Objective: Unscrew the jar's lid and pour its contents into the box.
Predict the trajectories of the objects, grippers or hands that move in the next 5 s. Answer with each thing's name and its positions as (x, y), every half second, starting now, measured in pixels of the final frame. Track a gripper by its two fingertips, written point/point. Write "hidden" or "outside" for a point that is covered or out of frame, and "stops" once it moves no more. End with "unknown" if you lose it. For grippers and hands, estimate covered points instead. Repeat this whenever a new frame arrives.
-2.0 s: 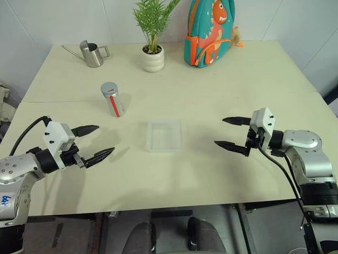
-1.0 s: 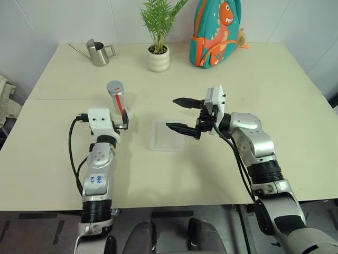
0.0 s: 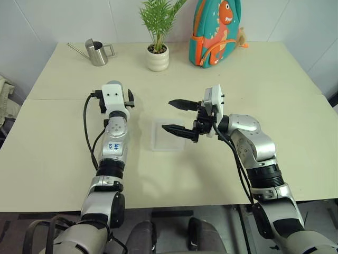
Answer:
silver jar with red stripe: (118, 99) (119, 99) (113, 95) (133, 115) (142, 120) (143, 119) (150, 124) (142, 117) (143, 117) (144, 118) (146, 118)
gray lid with red mark: (115, 87) (117, 86) (109, 80) (129, 99) (140, 104) (140, 103) (149, 108) (139, 101) (139, 101) (141, 101) (143, 102)
left gripper: (102, 91)/(129, 88) (108, 91)/(128, 89) (105, 85)/(124, 87) (132, 101)/(145, 114) (143, 106)/(154, 121) (144, 104)/(155, 119) (155, 110)/(163, 128) (145, 103)/(155, 118) (145, 102)/(156, 117) (147, 103)/(157, 118) (148, 103)/(159, 119)
right gripper: (168, 103)/(161, 126) (168, 103)/(161, 126) (170, 96)/(161, 117) (149, 80)/(138, 103) (139, 89)/(128, 113) (139, 92)/(132, 108) (140, 97)/(147, 119) (144, 82)/(150, 112) (141, 77)/(144, 108) (149, 73)/(150, 100) (159, 69)/(157, 94)

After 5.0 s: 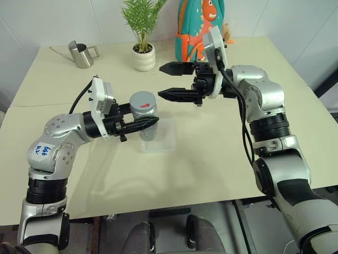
silver jar with red stripe: (146, 118) (146, 120) (146, 121) (146, 123) (147, 124) stops
gray lid with red mark: (143, 102) (143, 104) (143, 105) (143, 106) (145, 107) stops
left gripper: (148, 103)/(159, 119) (148, 105)/(159, 121) (149, 106)/(159, 122) (149, 108)/(159, 124) (151, 108)/(161, 125) stops
right gripper: (159, 69)/(157, 94) (136, 80)/(142, 112) (143, 83)/(145, 111) (161, 80)/(161, 105) (153, 81)/(153, 107) (135, 87)/(137, 117) (144, 86)/(145, 115) (172, 79)/(170, 102) (133, 89)/(135, 119) (130, 92)/(132, 121) (143, 91)/(143, 119)

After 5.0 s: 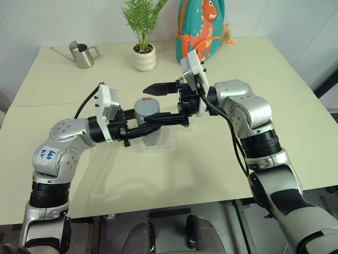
silver jar with red stripe: (149, 124) (148, 123) (149, 124) (150, 125) (150, 125) (150, 127) (143, 126) (140, 119) (137, 101) (145, 100) (158, 103)
gray lid with red mark: (147, 107) (145, 106) (147, 107) (148, 108) (150, 103) (167, 87) (209, 122) (213, 126) (214, 126) (218, 127) (220, 128)
left gripper: (152, 108)/(162, 124) (151, 107)/(161, 123) (153, 108)/(163, 125) (153, 109)/(163, 125) (153, 110)/(163, 126) (153, 113)/(163, 128) (146, 112)/(157, 127) (142, 105)/(154, 120) (139, 88)/(148, 104) (152, 95)/(159, 105) (167, 106)/(172, 108)
right gripper: (143, 91)/(143, 119) (161, 83)/(159, 107) (163, 81)/(165, 107) (130, 97)/(134, 125) (134, 93)/(136, 115) (153, 78)/(154, 90) (204, 114)/(197, 123) (217, 107)/(203, 117) (206, 107)/(198, 130) (205, 113)/(197, 134) (204, 117)/(195, 137)

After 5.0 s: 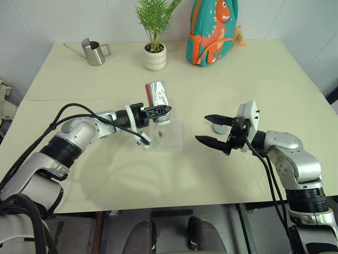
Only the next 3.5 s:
silver jar with red stripe: (158, 103) (152, 97) (124, 95) (71, 106) (63, 119) (60, 122) (57, 125) (53, 127)
gray lid with red mark: (220, 128) (219, 127) (217, 127) (215, 126) (215, 126) (213, 126) (212, 126) (210, 126)
small brown capsule: (160, 134) (155, 143) (153, 142) (153, 142) (152, 143) (151, 143) (149, 144) (147, 145)
left gripper: (167, 106)/(172, 108) (161, 104)/(165, 101) (126, 104)/(133, 86) (62, 102)/(78, 98) (52, 116)/(72, 114) (52, 133)/(76, 137) (72, 141)/(92, 154) (107, 123)/(121, 147)
right gripper: (204, 117)/(195, 137) (202, 115)/(193, 134) (200, 117)/(192, 137) (198, 117)/(191, 138) (194, 117)/(188, 138) (194, 117)/(188, 138) (199, 116)/(193, 138) (207, 114)/(201, 135)

